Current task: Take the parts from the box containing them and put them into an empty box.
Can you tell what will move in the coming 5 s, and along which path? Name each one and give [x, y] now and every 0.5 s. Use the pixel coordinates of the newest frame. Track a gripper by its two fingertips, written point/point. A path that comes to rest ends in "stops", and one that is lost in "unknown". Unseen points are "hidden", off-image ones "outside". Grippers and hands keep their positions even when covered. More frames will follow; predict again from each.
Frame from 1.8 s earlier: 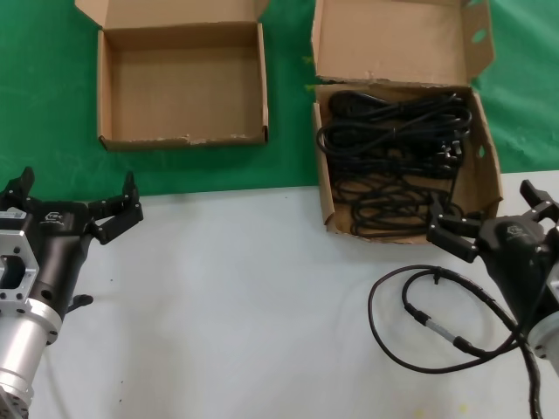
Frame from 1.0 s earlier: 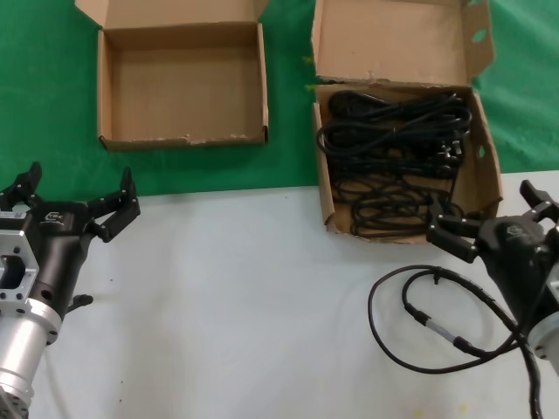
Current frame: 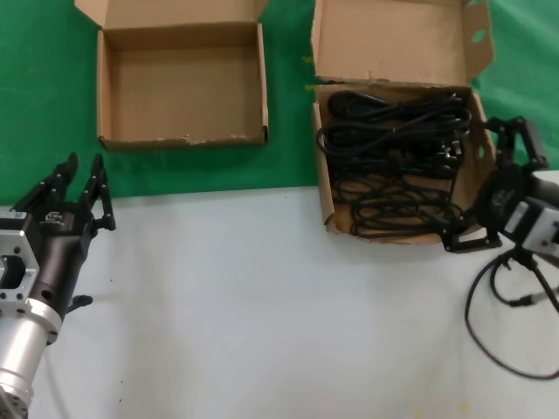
bundled black power cable: [395, 134] [395, 134] [395, 134] [394, 134] [391, 125] [365, 96] [262, 64] [208, 80] [192, 100] stops
robot's left gripper: [72, 156]/[100, 157] [81, 155]/[92, 156] stops
robot's right gripper: [426, 209]/[473, 122] [411, 191]/[426, 103] [403, 169]/[410, 93] [392, 152]/[396, 105] [386, 139]/[387, 117] [365, 99]/[366, 85] [255, 56]/[255, 41] [208, 71]/[207, 54] [241, 37]/outside [324, 47]/outside [335, 70]/outside

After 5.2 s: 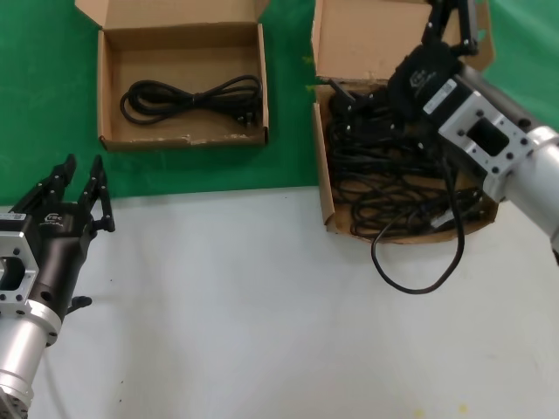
robot's left gripper: [77, 157]/[93, 157] [59, 161]/[106, 162] [42, 167]/[116, 169] [28, 173]/[123, 176] stops
robot's right gripper: [338, 81]/outside [351, 105]/[436, 27] [373, 129]/[463, 72] [400, 158]/[493, 122] [429, 193]/[520, 176] [434, 198]/[524, 183] stops

